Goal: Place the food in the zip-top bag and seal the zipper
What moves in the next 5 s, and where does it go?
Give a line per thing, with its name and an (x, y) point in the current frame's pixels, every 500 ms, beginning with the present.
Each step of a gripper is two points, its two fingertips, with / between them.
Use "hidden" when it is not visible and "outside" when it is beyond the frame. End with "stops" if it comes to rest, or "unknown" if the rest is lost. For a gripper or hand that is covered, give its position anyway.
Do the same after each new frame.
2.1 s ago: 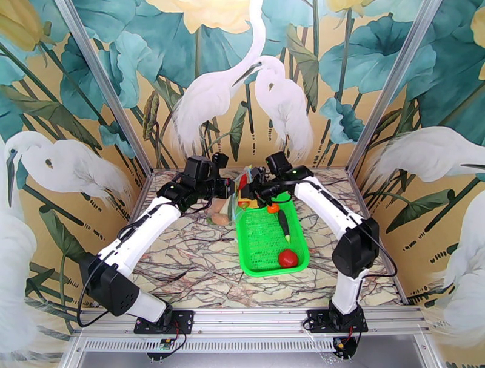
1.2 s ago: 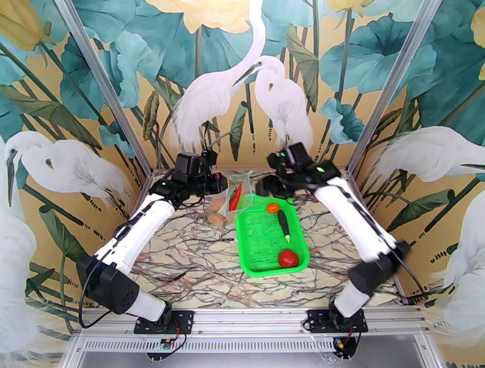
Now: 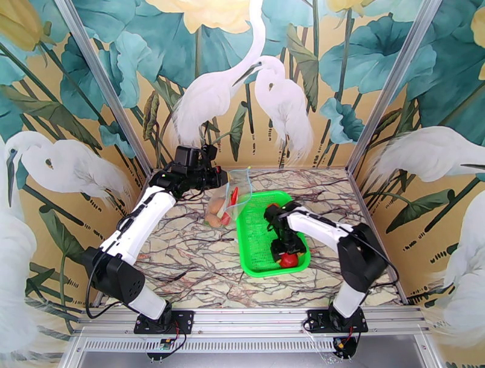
red tomato: (288, 259) (285, 259) (279, 255) (273, 242) (274, 220) (268, 190) (246, 185) (238, 192) (224, 201) (216, 206) (216, 206)
right gripper: (277, 262)/(301, 256) (273, 261)/(297, 254) (268, 256)/(291, 250) (263, 243)/(284, 241) (265, 223)/(284, 223) (260, 191)/(273, 193) (238, 184)/(250, 187) (237, 190)/(251, 192) (254, 199)/(270, 200) (264, 205)/(281, 205) (264, 207)/(281, 206)

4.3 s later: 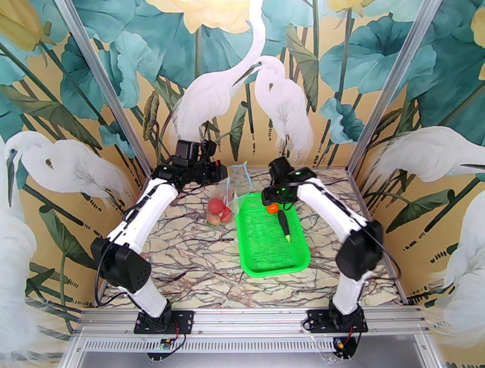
small orange fruit: (273, 208) (273, 208) (273, 208) (273, 208) hidden hidden hidden (231, 195) (230, 197) stops
right gripper: (264, 204)/(281, 204) (264, 206)/(281, 206) (264, 209)/(281, 207) (261, 206)/(276, 204) (253, 197)/(266, 197) (245, 188)/(255, 189) (236, 185)/(245, 187) (231, 185)/(243, 188) (255, 209)/(271, 209) (266, 227)/(285, 222) (265, 229)/(286, 223)

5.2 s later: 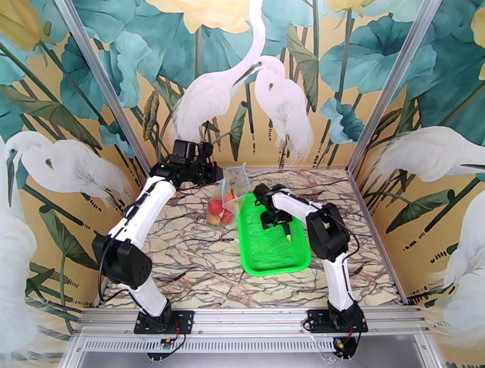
small orange fruit: (228, 201) (228, 205) (227, 210) (227, 212) stops
right gripper: (264, 229)/(286, 223) (264, 225)/(287, 220) (264, 222)/(288, 218) (266, 223)/(289, 219) (257, 225)/(275, 225) (256, 221)/(274, 223) (266, 218)/(287, 217) (259, 220)/(277, 223) (268, 201)/(281, 204) (289, 217)/(305, 220) (291, 222)/(298, 223)

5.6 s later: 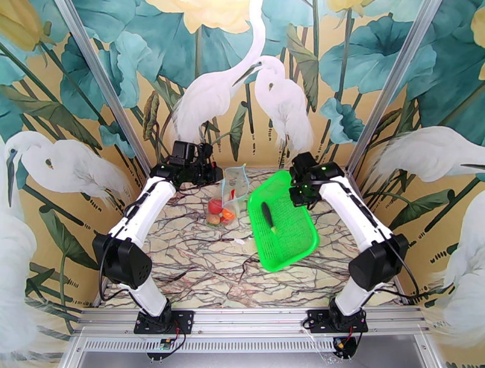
dark eggplant: (268, 217) (253, 221) (252, 221) (252, 221) (252, 221) (252, 220) (258, 214) (258, 188) (248, 183) (243, 187) (238, 192)
right gripper: (296, 204)/(300, 204) (299, 215)/(302, 215) (284, 216)/(297, 216) (260, 215)/(272, 216) (251, 228)/(265, 229) (249, 230)/(261, 230) (256, 223)/(263, 224) (256, 199)/(262, 202) (247, 192)/(254, 197) (241, 190)/(251, 198) (238, 187)/(251, 196)

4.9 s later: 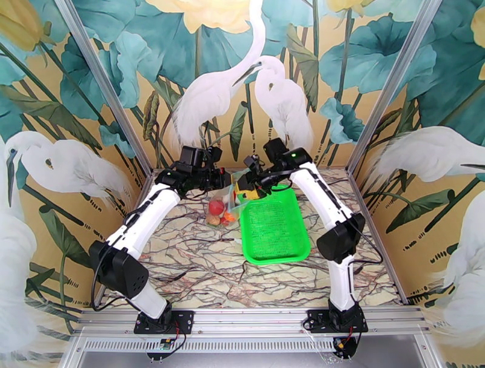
clear zip-top bag: (227, 198) (228, 200) (228, 201) (228, 202) (227, 202) (227, 201) (227, 202) (224, 201) (219, 198) (216, 198) (215, 201)
red chili pepper: (231, 199) (232, 200) (233, 201) (233, 201) (231, 200) (231, 199) (231, 199) hidden hidden (216, 215) (220, 216)
small orange fruit: (229, 217) (228, 218) (227, 219) (227, 219) (230, 218) (230, 217) hidden hidden hidden (201, 214) hidden
dark eggplant: (239, 191) (237, 197) (235, 202) (236, 203) (234, 203) (234, 203) (234, 203) hidden hidden (221, 201) (221, 204)
brown potato: (214, 220) (214, 220) (214, 220) (213, 220) (213, 220) (213, 220) hidden hidden hidden (200, 211) hidden
left gripper: (232, 181)/(232, 182) (231, 183)/(231, 184) (230, 184)/(230, 186) (230, 183)/(230, 189) (228, 190)/(227, 198) (229, 210)/(225, 218) (232, 224)/(227, 232) (227, 219)/(222, 226) (206, 201)/(204, 205) (192, 190)/(192, 192) (190, 188)/(190, 190)
right gripper: (236, 189)/(249, 198) (244, 179)/(256, 187) (247, 170)/(259, 179) (246, 172)/(255, 179) (243, 171)/(248, 175) (242, 171)/(245, 173) (242, 171)/(245, 173) (243, 171)/(247, 173) (244, 169)/(251, 175) (246, 170)/(253, 178) (249, 174)/(252, 183)

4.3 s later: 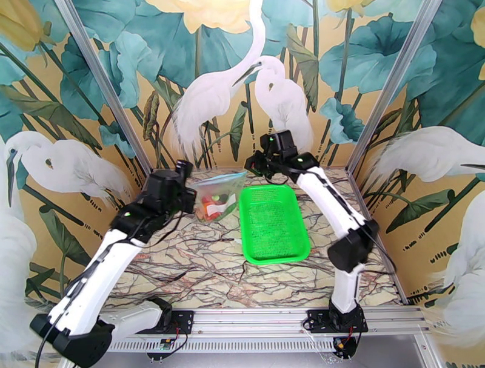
clear zip-top bag: (216, 197) (215, 200) (214, 202) (214, 204) (214, 203) (214, 202) (214, 201) (214, 201) (216, 205) (216, 212) (215, 218)
red chili pepper: (214, 214) (219, 215) (223, 216) (226, 217) (226, 217) (226, 217) (226, 217) (226, 216) (221, 227) (221, 233) (224, 238)
red tomato: (208, 202) (209, 204) (210, 205) (211, 207) (211, 206) (211, 206) (211, 206) (211, 206) (211, 212) (212, 217) (214, 222)
dark eggplant: (221, 200) (221, 203) (220, 205) (220, 207) (220, 207) (220, 206) (220, 206) (220, 205) (219, 212) (221, 218) (224, 222)
left gripper: (193, 191)/(193, 193) (191, 189)/(191, 191) (188, 187)/(188, 189) (187, 185)/(187, 187) (187, 183)/(187, 186) (188, 182)/(188, 184) (189, 180)/(189, 182) (189, 179)/(189, 182) (188, 182)/(188, 184) (184, 183)/(184, 187) (179, 183)/(178, 191)
right gripper: (245, 168)/(254, 176) (248, 172)/(252, 181) (251, 177)/(251, 186) (252, 181)/(248, 190) (245, 182)/(242, 191) (238, 184)/(236, 193) (236, 184)/(234, 194) (230, 185)/(230, 189) (234, 179)/(233, 183) (237, 184)/(236, 188) (240, 193)/(238, 197)

